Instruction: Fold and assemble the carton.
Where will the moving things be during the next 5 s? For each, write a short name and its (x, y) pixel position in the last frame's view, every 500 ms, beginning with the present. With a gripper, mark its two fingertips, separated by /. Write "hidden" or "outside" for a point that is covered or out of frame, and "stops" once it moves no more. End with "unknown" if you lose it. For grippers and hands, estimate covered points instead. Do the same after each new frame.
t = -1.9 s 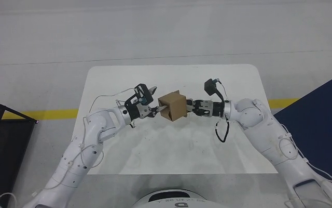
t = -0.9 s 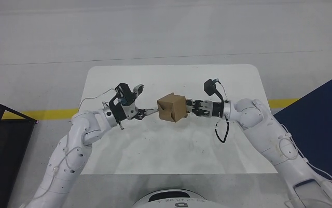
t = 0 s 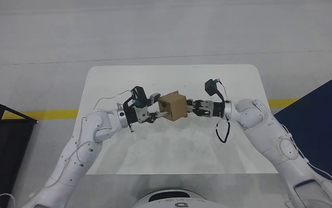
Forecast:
brown cardboard carton: (173, 107) (173, 108) (173, 108) (172, 108) (172, 107) (173, 108) (173, 108) (172, 108) (205, 103) (215, 101) (215, 100)
robot's left gripper: (159, 95)/(169, 118) (151, 90)/(163, 118) (151, 98)/(161, 128) (157, 100)/(166, 126) (162, 101)/(169, 121) (163, 102)/(171, 122) (147, 95)/(156, 120) (124, 91)/(135, 114) stops
robot's right gripper: (182, 106)/(182, 106) (182, 106)/(182, 106) (181, 106)/(181, 106) (182, 106)/(182, 106) (182, 106)/(182, 106) (182, 107)/(182, 106) (182, 107)/(182, 107) (182, 106)/(182, 106) (214, 99)/(214, 99) (213, 102)/(225, 94) (204, 93)/(226, 84)

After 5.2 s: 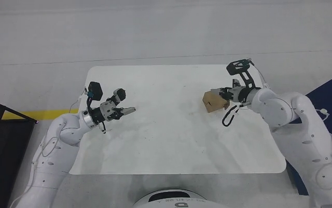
brown cardboard carton: (216, 100) (216, 100) (216, 100) (215, 100) (211, 103) (201, 108) (192, 114) (189, 112) (191, 105) (189, 107) (186, 110)
robot's left gripper: (124, 91)/(135, 114) (124, 91)/(135, 114) (124, 91)/(135, 114) (124, 91)/(135, 114) (124, 91)/(135, 114) (124, 91)/(135, 114) (124, 91)/(135, 114) (124, 91)/(135, 114) (124, 91)/(135, 114) (124, 91)/(135, 114) (135, 93)/(147, 122)
robot's right gripper: (209, 92)/(233, 84) (211, 106)/(234, 97) (219, 110)/(244, 103) (226, 104)/(227, 103) (233, 105)/(233, 105) (242, 102)/(243, 102) (219, 108)/(219, 108) (211, 113)/(211, 113) (216, 114)/(217, 114) (214, 114)/(214, 114) (210, 120)/(210, 120)

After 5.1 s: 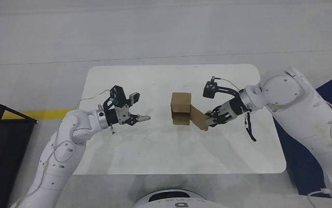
brown cardboard carton: (185, 110) (184, 120) (182, 131) (185, 129) (184, 120) (184, 119) (184, 119) (184, 116) (188, 108) stops
robot's right gripper: (204, 124)/(204, 124) (198, 129)/(198, 129) (199, 139)/(199, 139) (200, 133)/(200, 133) (202, 115)/(207, 112) (195, 110)/(208, 97) (195, 123)/(209, 100) (193, 120)/(203, 104) (195, 100)/(203, 92) (194, 106)/(210, 90) (199, 110)/(214, 101)

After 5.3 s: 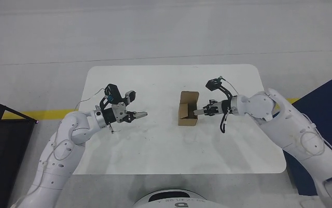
robot's left gripper: (134, 93)/(147, 119) (135, 93)/(147, 119) (135, 93)/(147, 119) (135, 93)/(147, 119) (135, 93)/(147, 119) (135, 93)/(147, 119) (135, 93)/(147, 119) (135, 93)/(147, 119) (132, 104)/(144, 136) (150, 114)/(162, 137) (154, 121)/(169, 134)
robot's right gripper: (194, 113)/(209, 105) (196, 110)/(210, 107) (191, 115)/(207, 111) (194, 107)/(210, 105) (194, 111)/(209, 110) (193, 113)/(199, 112) (194, 112)/(199, 111) (191, 109)/(202, 108) (186, 101)/(203, 101) (197, 100)/(208, 99) (195, 103)/(207, 100)

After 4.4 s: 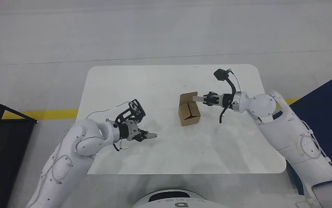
brown cardboard carton: (189, 110) (189, 110) (189, 110) (190, 110) (190, 111) (190, 114) (187, 115) (186, 117) stops
robot's left gripper: (143, 115)/(157, 140) (148, 120)/(163, 137) (163, 115)/(182, 120) (175, 112)/(188, 114) (177, 111)/(190, 113) (181, 111)/(185, 112) (159, 106)/(178, 115) (157, 123)/(175, 139) (157, 117)/(177, 130) (157, 111)/(177, 123) (154, 109)/(174, 121)
robot's right gripper: (193, 98)/(206, 97) (197, 103)/(208, 100) (195, 103)/(207, 100) (200, 103)/(211, 100) (201, 104)/(211, 101) (200, 105)/(211, 101) (200, 99)/(210, 95) (193, 99)/(201, 91) (190, 118)/(192, 104) (187, 119)/(190, 111) (181, 118)/(192, 107)

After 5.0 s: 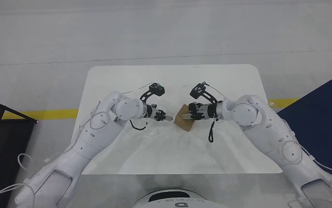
robot's left gripper: (154, 109)/(174, 121) (154, 109)/(174, 121) (155, 110)/(174, 123) (156, 112)/(175, 126) (157, 114)/(176, 128) (158, 113)/(177, 127) (155, 111)/(174, 123) (157, 110)/(176, 123) (159, 110)/(177, 122) stops
robot's right gripper: (181, 118)/(192, 107) (180, 118)/(193, 103) (188, 113)/(204, 103) (185, 116)/(198, 107) (184, 116)/(195, 108) (182, 117)/(195, 108) (182, 118)/(194, 109) (181, 119)/(191, 111) stops

